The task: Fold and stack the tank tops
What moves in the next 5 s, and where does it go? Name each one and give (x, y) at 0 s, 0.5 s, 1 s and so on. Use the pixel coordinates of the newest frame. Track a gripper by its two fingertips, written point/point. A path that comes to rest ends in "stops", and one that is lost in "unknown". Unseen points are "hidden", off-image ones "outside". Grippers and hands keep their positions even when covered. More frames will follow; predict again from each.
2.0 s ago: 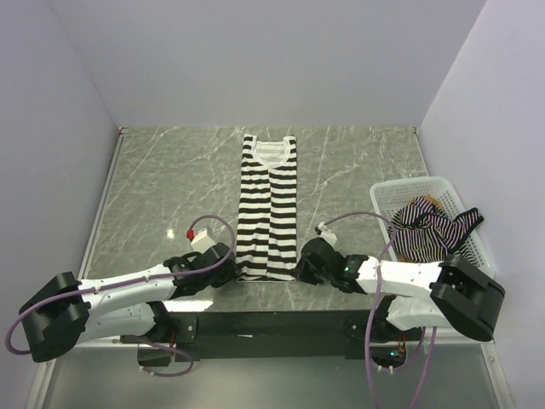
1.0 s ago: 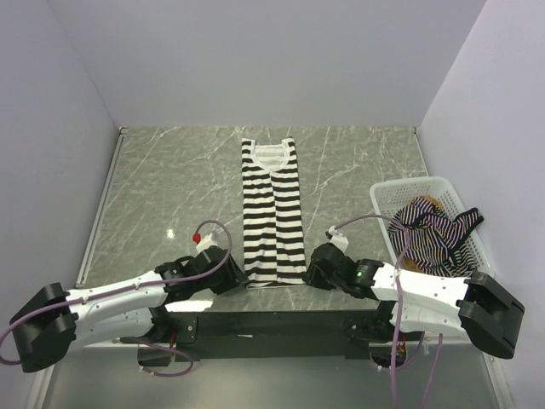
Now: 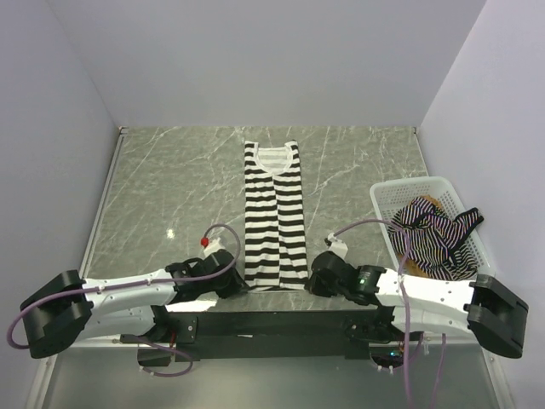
wide-striped black and white tank top: (275, 218) (275, 218) (275, 200) (274, 192) (274, 191) (274, 191) (274, 191) (274, 191) (273, 193) (273, 195) (272, 217)
robot's left gripper: (248, 287)/(248, 287) (249, 276)/(249, 276) (253, 216)/(253, 216) (250, 182)/(256, 178) (231, 195)/(244, 186) (238, 231)/(248, 224) (242, 230)/(249, 225) (239, 233)/(248, 228) (242, 234)/(248, 230) (246, 230)/(247, 229) (248, 247)/(248, 247)
robot's right gripper: (306, 287)/(306, 287) (301, 276)/(301, 276) (299, 220)/(299, 220) (288, 183)/(297, 186) (299, 196)/(312, 200) (297, 224)/(309, 226) (297, 226)/(306, 229) (299, 228)/(306, 230) (300, 230)/(306, 231) (299, 232)/(302, 233) (302, 250)/(302, 250)

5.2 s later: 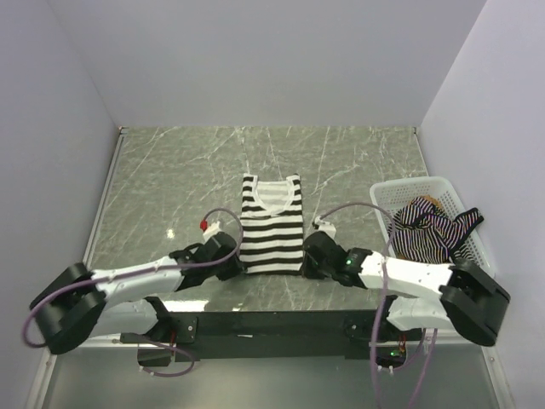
wide-striped black and white tank top: (272, 227) (270, 224) (270, 208) (269, 200) (269, 200) (269, 200) (269, 200) (269, 200) (269, 200) (249, 206) (205, 217)
robot's left gripper: (245, 268)/(245, 268) (247, 246)/(247, 246) (247, 190)/(247, 190) (238, 172)/(251, 161) (255, 184)/(258, 182) (260, 217)/(261, 217) (243, 198)/(258, 192) (233, 202)/(251, 198) (237, 201)/(250, 199) (235, 205)/(235, 205) (171, 226)/(171, 226)
robot's right gripper: (300, 270)/(300, 270) (295, 245)/(295, 245) (296, 192)/(296, 192) (294, 170)/(307, 174) (294, 199)/(298, 200) (297, 213)/(300, 214) (295, 190)/(299, 190) (297, 187)/(301, 188) (295, 187)/(306, 189) (300, 168)/(313, 171) (292, 205)/(304, 207)

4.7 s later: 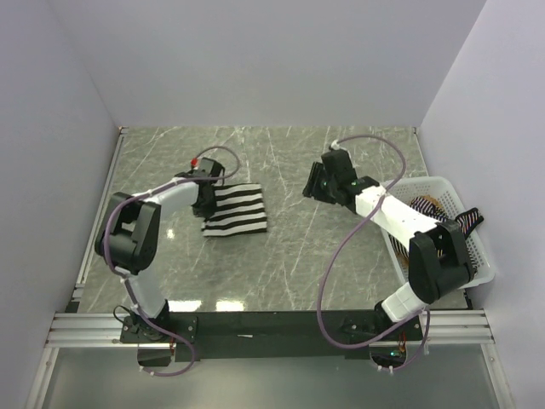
wide-striped black and white tank top: (234, 210) (179, 223) (156, 225) (136, 227) (135, 227) (128, 228) stops
thin-striped dark tank top: (433, 238) (433, 238) (433, 238) (433, 238) (433, 238) (433, 238) (433, 238) (433, 238) (433, 238) (429, 228) (391, 188)
robot's left gripper: (207, 217)/(207, 217) (151, 228)/(151, 228) (111, 224)/(113, 224) (110, 204)/(117, 201) (158, 232)/(161, 229) (151, 233)/(153, 231) (152, 203)/(169, 192) (233, 195)/(251, 193) (241, 197)/(259, 197) (244, 198)/(260, 198) (236, 174)/(253, 173)
robot's right gripper: (303, 192)/(315, 195) (286, 207)/(298, 209) (286, 208)/(297, 210) (285, 209)/(297, 211) (288, 211)/(299, 213) (290, 215)/(302, 217) (301, 198)/(317, 202) (415, 187)/(429, 205) (421, 201)/(429, 220) (423, 212)/(423, 212) (394, 116)/(394, 116)

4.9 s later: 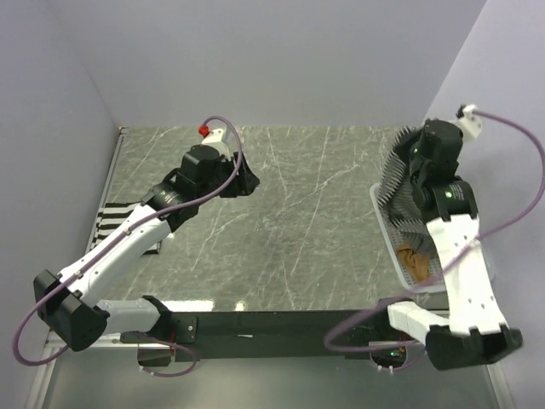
thin-striped dark tank top: (411, 192) (310, 173) (312, 218) (313, 222) (313, 222) (313, 222) (313, 220) (288, 223) (284, 223) (285, 216) (285, 187)
robot's left gripper: (241, 181)/(258, 180) (213, 151)/(231, 148) (231, 209)/(246, 206) (263, 269)/(278, 275) (282, 269)/(296, 279) (280, 268)/(292, 279) (277, 258)/(277, 258) (227, 213)/(227, 213) (228, 218)/(228, 218) (228, 216)/(228, 216) (202, 141)/(202, 141)
robot's right gripper: (405, 135)/(405, 135) (342, 117)/(342, 117) (317, 161)/(329, 164) (332, 228)/(343, 231) (334, 241)/(346, 245) (335, 240)/(347, 244) (336, 241)/(347, 246) (328, 250)/(339, 254) (308, 273)/(319, 275) (317, 272)/(317, 272) (393, 134)/(393, 134)

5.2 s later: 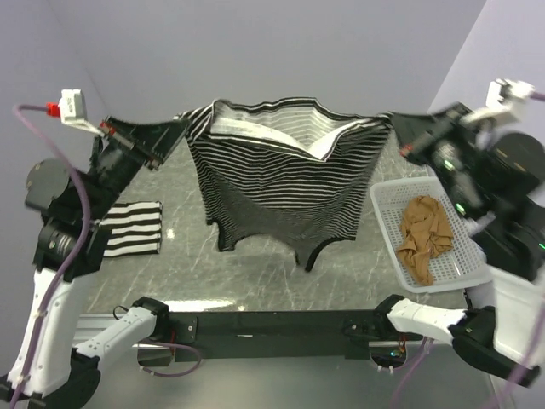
thin-striped dark tank top: (285, 174) (257, 153) (253, 121) (275, 216) stops
robot's left gripper: (190, 118)/(190, 118) (206, 64)/(206, 64) (189, 135)/(189, 135) (199, 241)/(203, 224) (196, 173)/(204, 164) (211, 187)/(224, 181) (211, 187)/(222, 182) (214, 183)/(214, 183) (199, 194)/(211, 184) (211, 180)/(221, 176) (223, 179)/(226, 179)
robot's right gripper: (388, 112)/(388, 112) (323, 67)/(323, 67) (340, 147)/(340, 147) (329, 239)/(337, 243) (274, 244)/(282, 245) (310, 226)/(318, 229) (321, 210)/(329, 213) (310, 186)/(317, 187) (298, 171)/(306, 173) (301, 167)/(309, 169) (260, 209)/(269, 209)

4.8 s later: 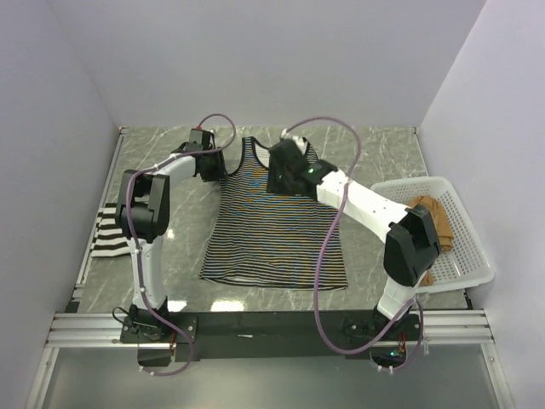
thin-striped dark tank top: (275, 220) (275, 220) (275, 220) (275, 220) (276, 222) (276, 229) (270, 231) (272, 232) (278, 232) (283, 233) (284, 233)
robot's left gripper: (219, 180)/(228, 178) (224, 179)/(224, 179) (223, 180)/(223, 180) (223, 180)/(223, 180) (222, 182)/(222, 182) (214, 193)/(214, 193) (208, 187)/(208, 187) (215, 182)/(215, 182) (241, 181)/(241, 181) (255, 186)/(255, 186) (261, 188)/(261, 188)
robot's right gripper: (268, 189)/(277, 189) (220, 245)/(229, 244) (195, 271)/(204, 269) (198, 275)/(206, 272) (223, 282)/(223, 282) (213, 297)/(213, 297) (207, 294)/(207, 294) (210, 288)/(210, 288) (248, 292)/(248, 292) (263, 297)/(263, 297) (266, 298)/(266, 298)

